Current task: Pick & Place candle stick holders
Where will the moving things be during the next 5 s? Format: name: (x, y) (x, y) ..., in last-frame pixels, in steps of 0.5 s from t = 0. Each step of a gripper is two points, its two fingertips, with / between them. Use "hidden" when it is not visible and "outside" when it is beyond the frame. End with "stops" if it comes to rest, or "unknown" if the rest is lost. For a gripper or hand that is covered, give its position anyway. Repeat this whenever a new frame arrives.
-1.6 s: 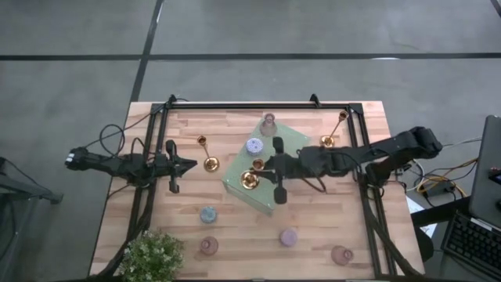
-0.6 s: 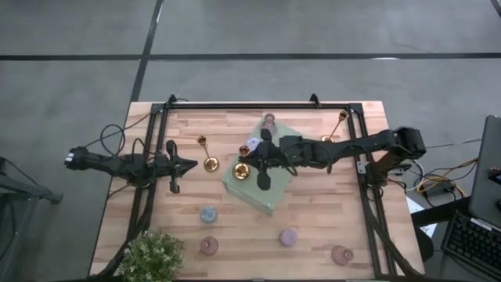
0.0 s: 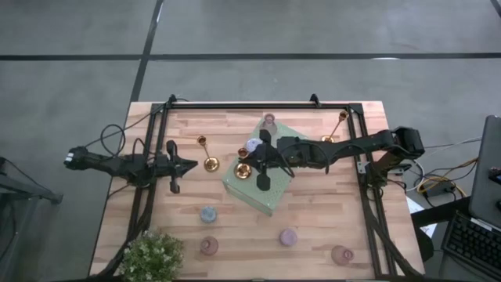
robot's right gripper: (239, 161)/(239, 160) (240, 164)/(240, 158) (246, 168)/(247, 158) (265, 178)/(265, 167) (304, 215)/(300, 203) (310, 242)/(304, 230) (301, 250)/(295, 230) (296, 251)/(290, 230) (291, 248)/(285, 228) stops

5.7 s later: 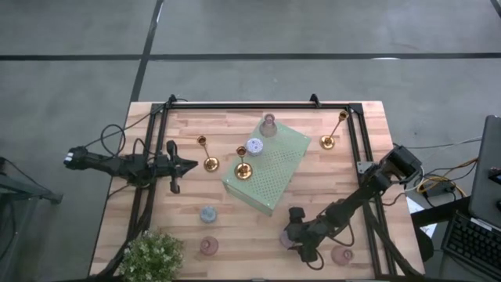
purple round candle tin: (289, 238) (295, 235) (291, 209) (281, 178) (276, 162) (275, 154) (274, 153) (272, 154) (272, 155) (272, 156) (271, 160)
robot's right gripper: (289, 248)/(285, 232) (294, 250)/(289, 233) (290, 217)/(289, 199) (277, 181)/(280, 165) (272, 171)/(275, 156) (271, 162)/(276, 148) (269, 162)/(275, 148) (267, 164)/(273, 151) (268, 164)/(274, 150) (272, 167)/(278, 151) (286, 188)/(287, 169)

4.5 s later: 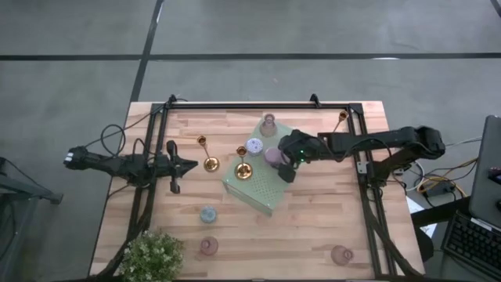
pink glass candle holder: (342, 255) (342, 255) (342, 255) (342, 255) (342, 255) (342, 254) (344, 250) hidden hidden (305, 150) (297, 142)
robot's right gripper: (272, 167)/(278, 151) (286, 188)/(287, 169) (302, 207)/(300, 187) (335, 246)/(330, 227) (349, 253)/(348, 235) (349, 252)/(349, 235) (347, 244)/(347, 240) (337, 228)/(337, 227) (329, 190)/(329, 189) (311, 145)/(312, 144) (299, 130)/(299, 130)

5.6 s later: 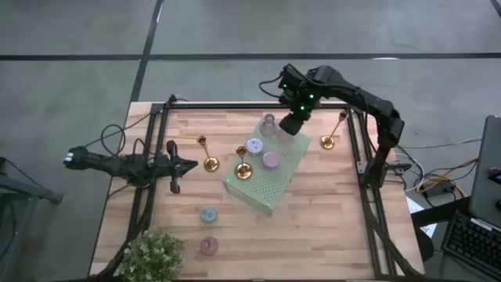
robot's right gripper: (291, 129)/(292, 128) (289, 130)/(290, 129) (289, 130)/(290, 129) (287, 131)/(289, 129) (286, 131)/(289, 127) (285, 127)/(289, 121) (303, 125)/(307, 117) (319, 132)/(325, 126) (335, 134)/(341, 131) (336, 127)/(342, 124) (335, 123)/(338, 121)

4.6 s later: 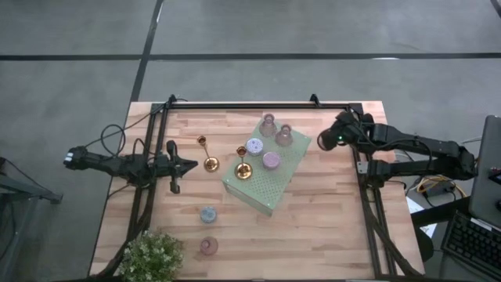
tall gold candlestick: hidden hidden (337, 131) (330, 137) (322, 171) (314, 206) (301, 242) (293, 256) (285, 259) (276, 267) (266, 275)
robot's right gripper: (336, 126)/(341, 123) (334, 122)/(337, 121) (335, 122)/(336, 121) (331, 128)/(331, 127) (324, 157)/(324, 157) (322, 190)/(322, 190) (310, 194)/(310, 194) (314, 201)/(314, 201) (314, 242)/(314, 242) (287, 254)/(287, 254) (269, 263)/(269, 262)

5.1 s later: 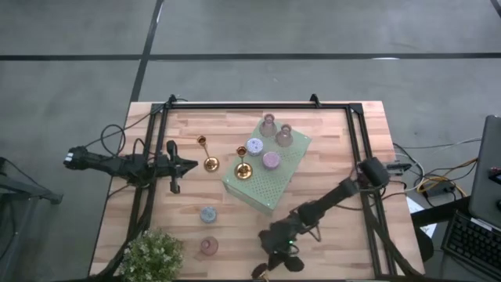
tall gold candlestick: (265, 277) (261, 275) (260, 274) (255, 272) (252, 270) (250, 269) (249, 269) (249, 268) (248, 267) (247, 266) (246, 262)
robot's right gripper: (268, 269)/(267, 269) (261, 269)/(261, 269) (258, 268)/(257, 268) (251, 263)/(250, 263) (244, 258)/(244, 258) (242, 258)/(242, 258) (239, 259)/(239, 259) (240, 258)/(239, 257) (239, 255)/(239, 255) (238, 251)/(237, 248) (237, 248)/(235, 240)

